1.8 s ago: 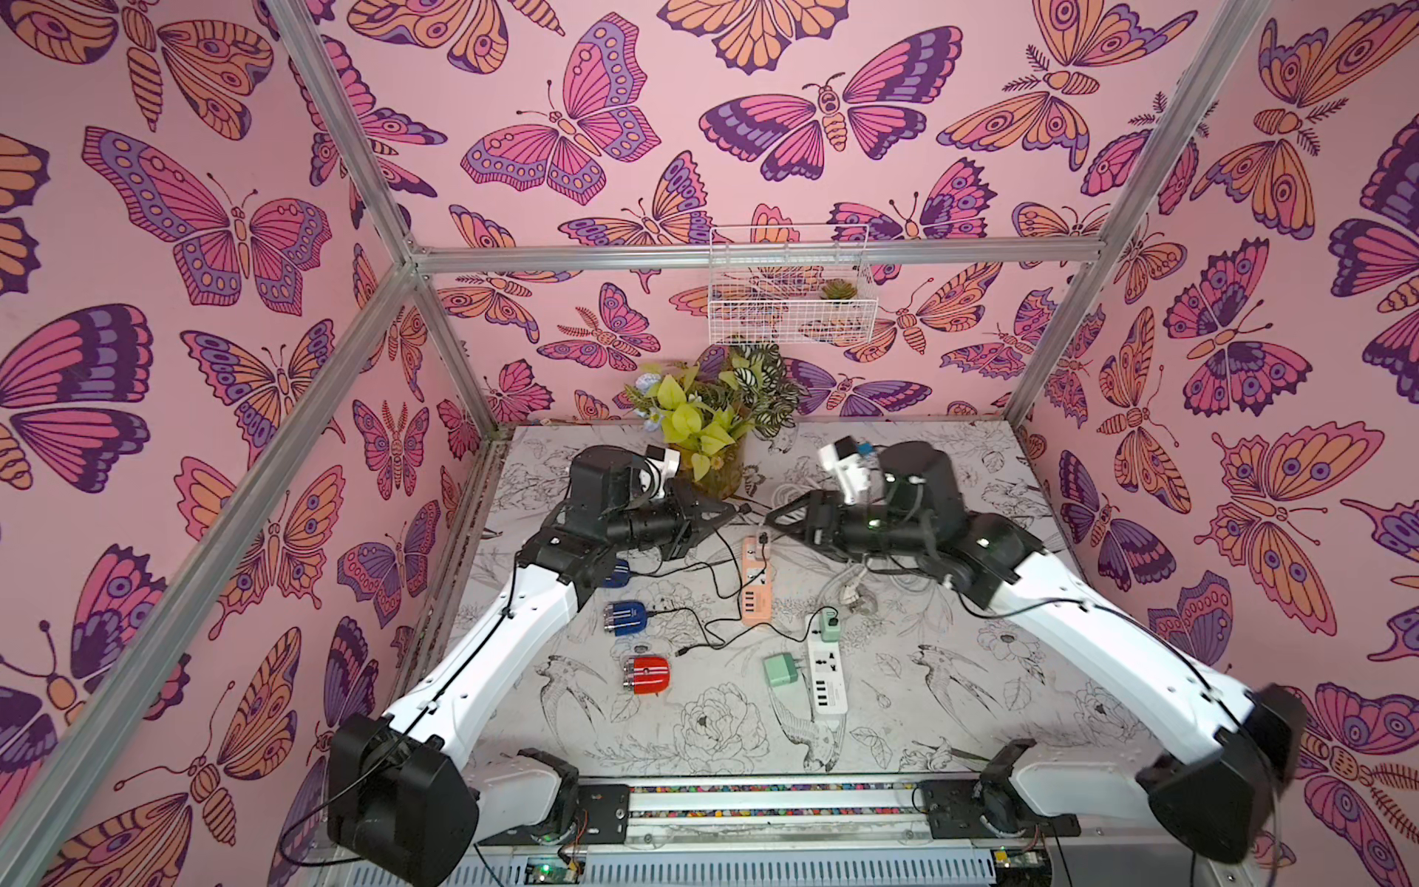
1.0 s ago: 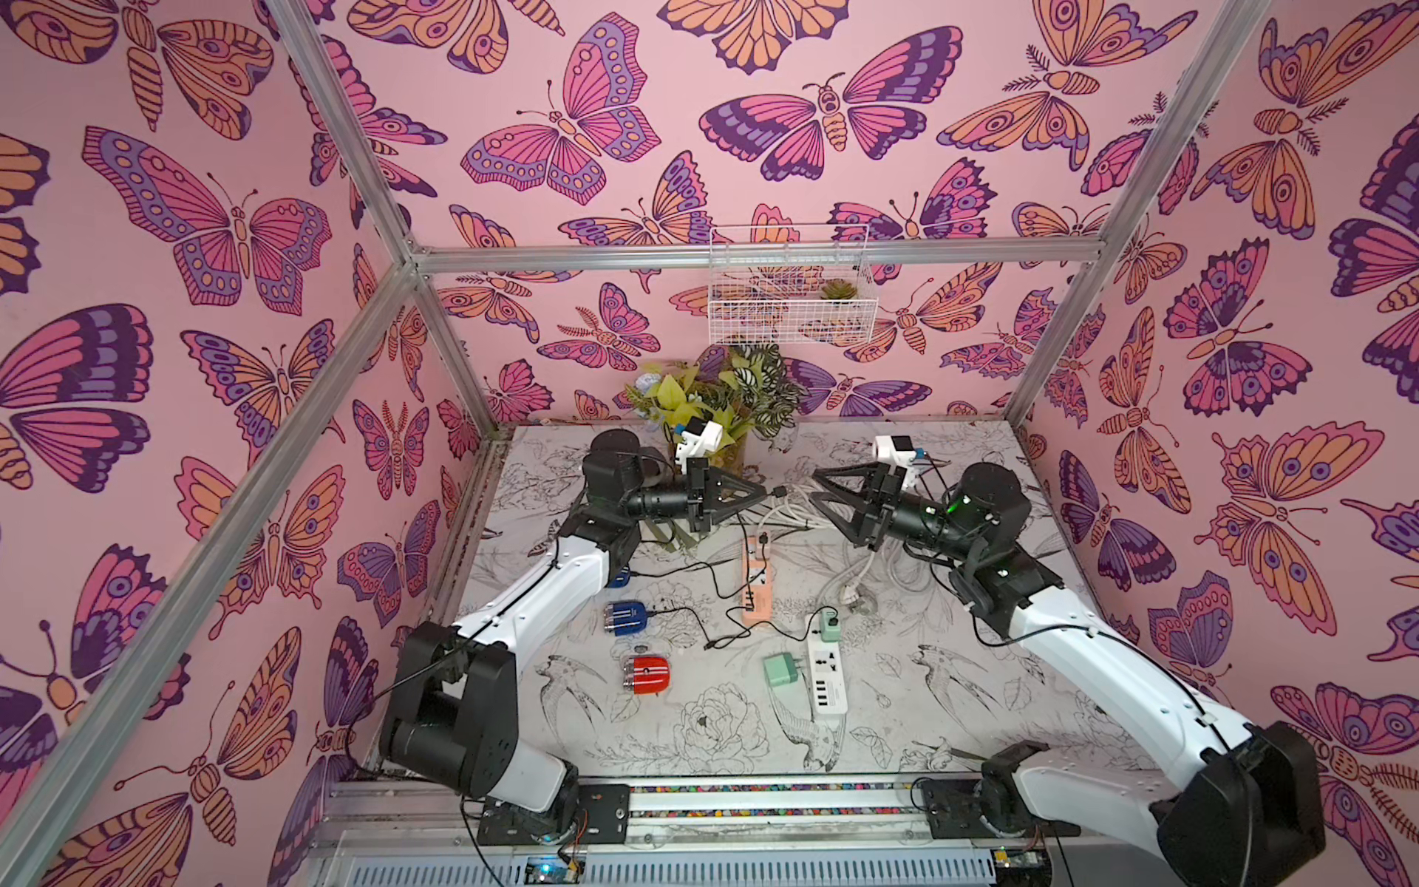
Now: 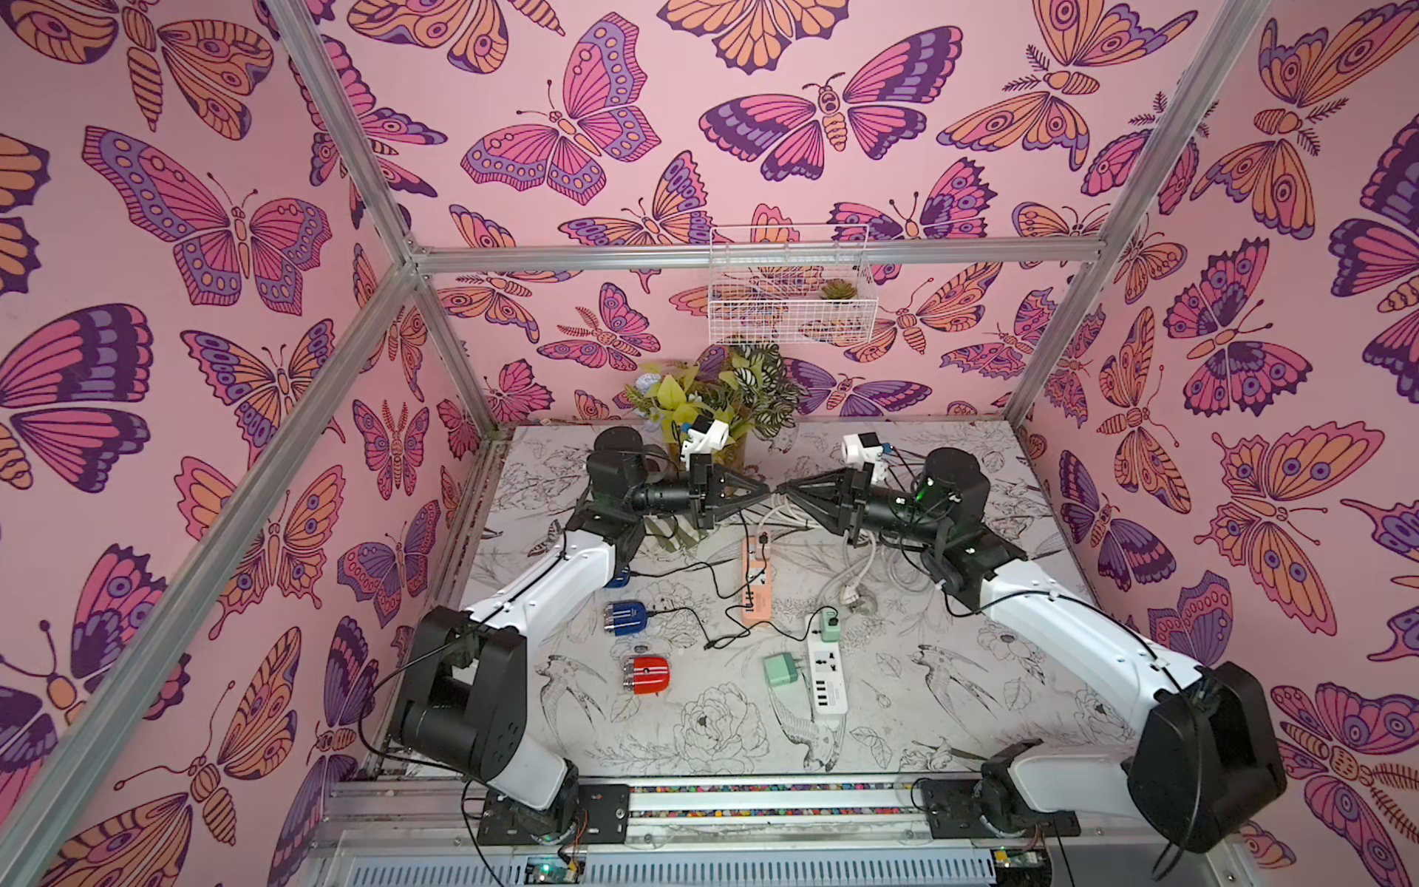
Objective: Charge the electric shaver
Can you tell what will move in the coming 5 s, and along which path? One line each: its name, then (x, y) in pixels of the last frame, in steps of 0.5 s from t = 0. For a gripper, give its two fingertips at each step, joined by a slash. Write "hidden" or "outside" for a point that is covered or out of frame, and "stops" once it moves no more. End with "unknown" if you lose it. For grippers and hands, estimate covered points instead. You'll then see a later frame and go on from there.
robot's left gripper: (769, 494)/(769, 493) (769, 494)/(769, 493) (757, 495)/(761, 480) (758, 510)/(766, 487) (767, 503)/(770, 485) (772, 490)/(774, 479) (772, 485)/(773, 482) (746, 482)/(746, 479) (753, 477)/(752, 475) (747, 495)/(747, 492) (711, 509)/(711, 506)
robot's right gripper: (789, 485)/(789, 493) (787, 483)/(787, 490) (788, 490)/(788, 491) (781, 488)/(781, 490) (780, 484)/(780, 486) (776, 484)/(776, 486) (776, 482)/(776, 484) (805, 488)/(810, 512) (816, 538)/(831, 553) (819, 577)/(837, 585) (778, 635)/(802, 644)

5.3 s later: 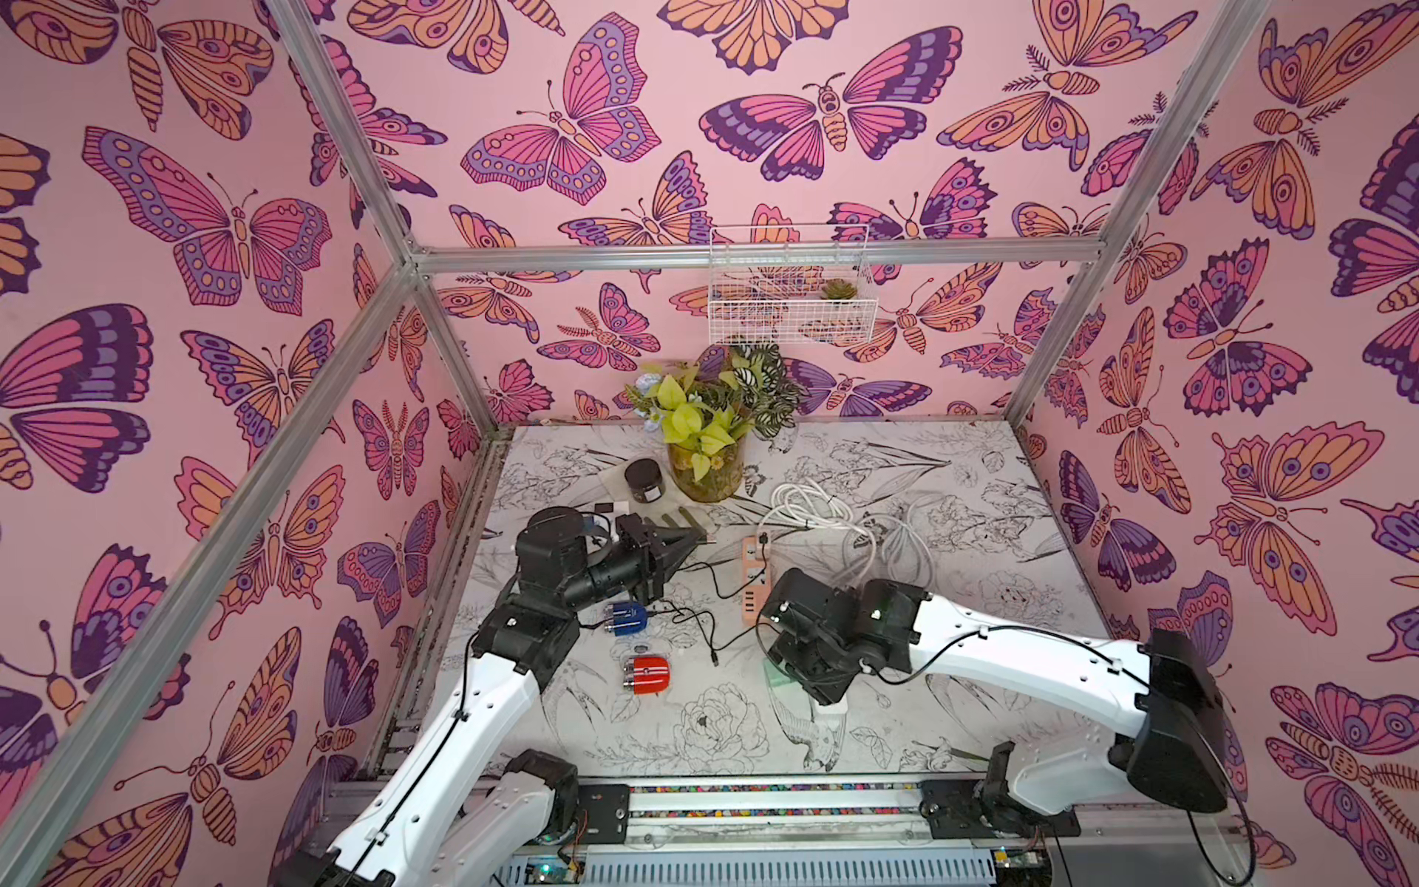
mint green charger adapter: (780, 670) (780, 670) (780, 674) (782, 683) (792, 707) (792, 705) (787, 634) (779, 572) (772, 510) (766, 471) (762, 468)
robot's left gripper: (699, 536)/(699, 533) (698, 545)/(698, 542) (708, 557)/(708, 554) (708, 557)/(708, 554) (709, 557)/(709, 554) (708, 556)/(708, 553) (701, 546)/(701, 544) (696, 498)/(696, 496) (728, 479)/(728, 476) stops
robot's right gripper: (776, 658)/(803, 683) (779, 664)/(805, 703) (775, 657)/(798, 694) (781, 661)/(797, 687) (794, 683)/(813, 712) (797, 690)/(811, 712) (789, 612)/(801, 639) (807, 493)/(803, 518) (782, 455)/(774, 479) (775, 454)/(767, 478) (772, 449)/(764, 473)

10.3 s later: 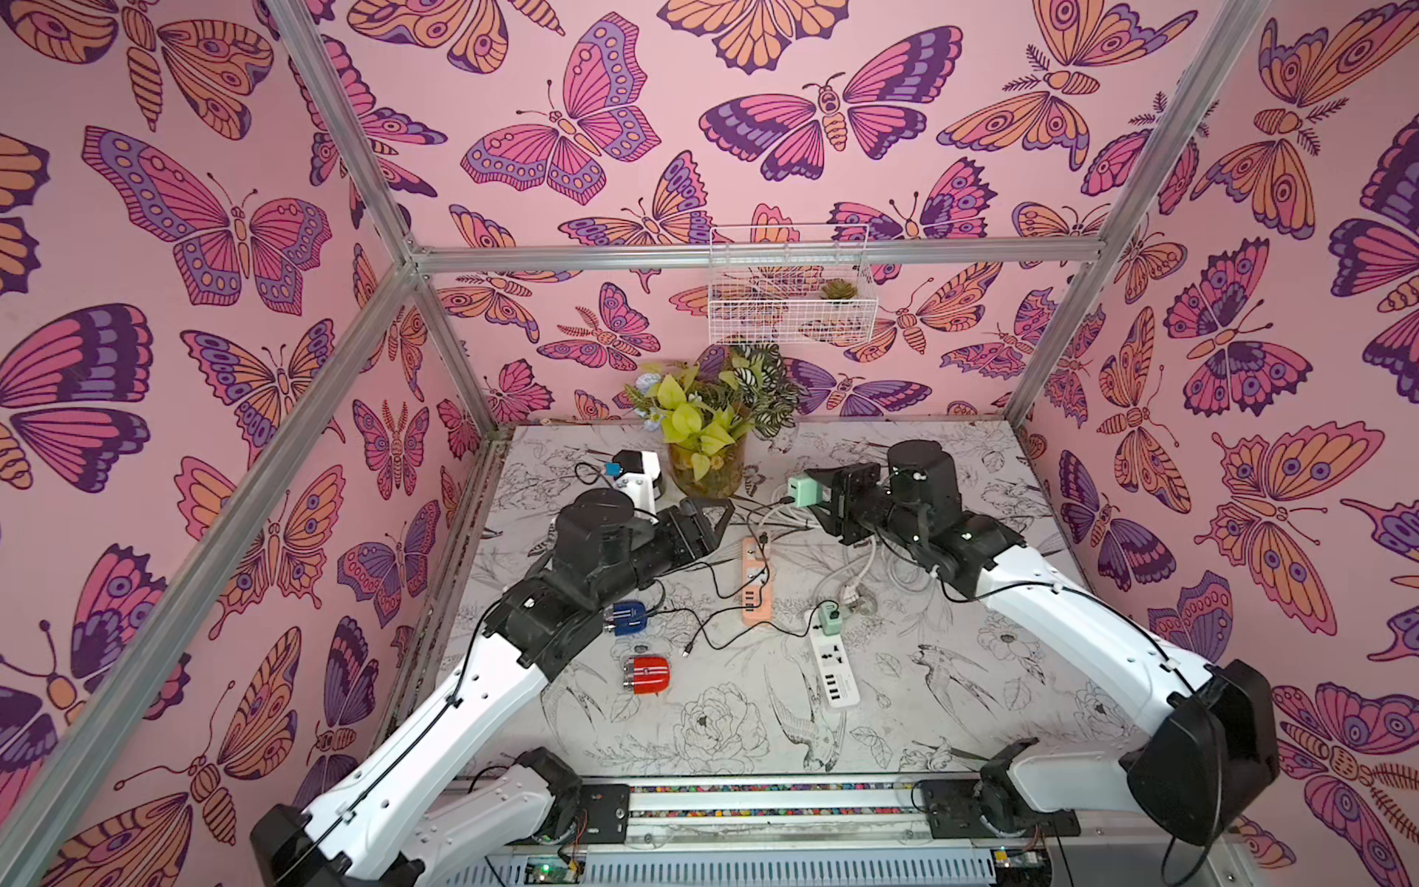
mint green charger adapter: (805, 490) (803, 526) (805, 527) (801, 531) (772, 559) (758, 605) hidden hidden hidden hidden hidden
white power strip: (834, 661) (834, 661) (834, 661) (834, 661) (834, 661) (809, 652) (772, 639) stops
black charging cable: (749, 630) (749, 630) (749, 630) (749, 631) (745, 641) (735, 662) (733, 677) (741, 679) stops
robot's left gripper: (705, 519)/(733, 506) (766, 535)/(805, 544) (793, 535)/(814, 540) (799, 535)/(812, 537) (763, 570)/(777, 570) (747, 629)/(761, 628) (759, 655)/(774, 657) (774, 636)/(788, 643) stops
robot's right gripper: (807, 473)/(806, 498) (801, 510)/(804, 536) (803, 512)/(805, 539) (806, 512)/(807, 539) (880, 640)/(890, 668) (826, 643)/(838, 669) (826, 638)/(836, 663) (882, 636)/(894, 661) (890, 638)/(902, 664) stops

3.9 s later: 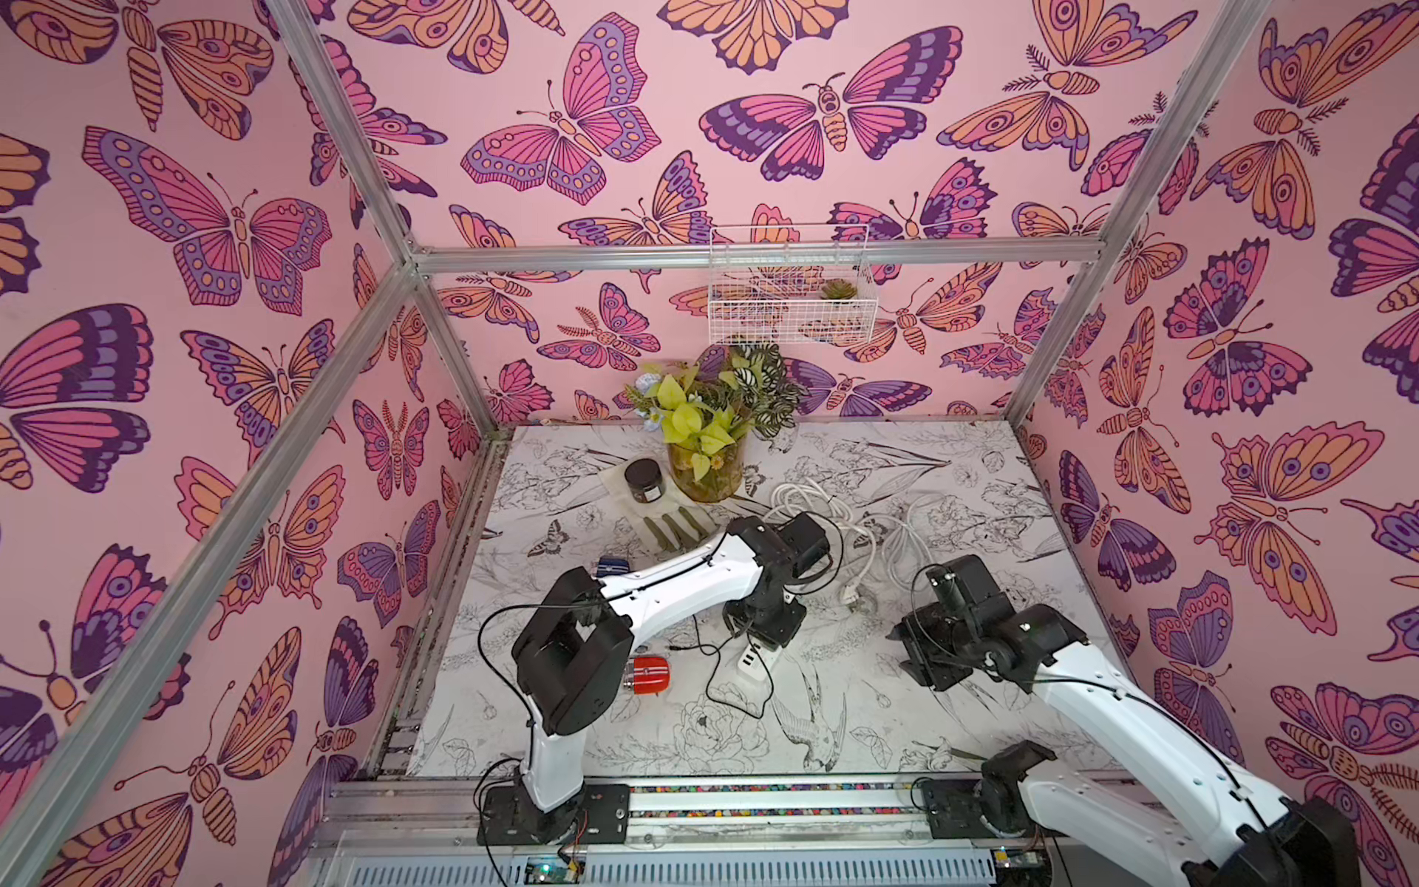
robot's left gripper: (765, 636)/(779, 644) (769, 629)/(783, 638) (771, 632)/(784, 641) (772, 636)/(785, 644) (780, 637)/(794, 645) (781, 635)/(804, 645) (769, 619)/(808, 631) (679, 647)/(699, 626) (687, 658)/(690, 637) (687, 664)/(689, 648) (683, 659)/(683, 657)
robot's right gripper: (890, 637)/(901, 662) (890, 641)/(902, 666) (891, 645)/(902, 670) (891, 646)/(902, 671) (895, 646)/(906, 670) (892, 635)/(907, 664) (902, 616)/(920, 644) (884, 555)/(908, 572) stops

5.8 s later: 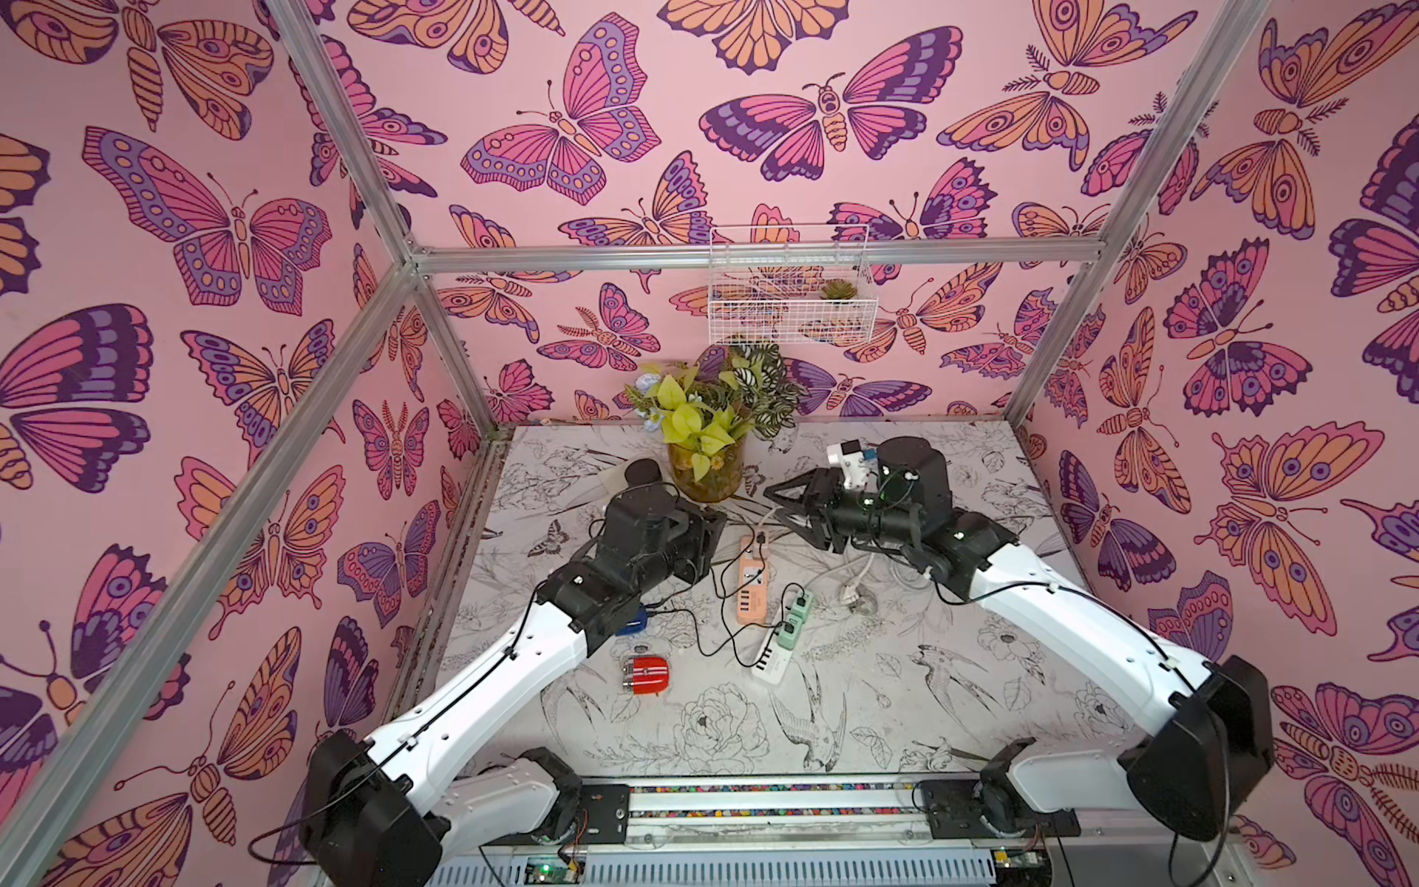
robot's left gripper: (725, 516)/(725, 515) (738, 489)/(738, 488) (740, 491)/(740, 490) (739, 497)/(740, 486) (723, 505)/(725, 481) (733, 500)/(734, 493) stops
robot's right gripper: (766, 491)/(775, 511) (747, 481)/(750, 502) (745, 490)/(745, 498) (745, 497)/(745, 498) (750, 506)/(750, 507) (750, 508)/(750, 508) (750, 508)/(750, 512) (741, 500)/(742, 511) stops

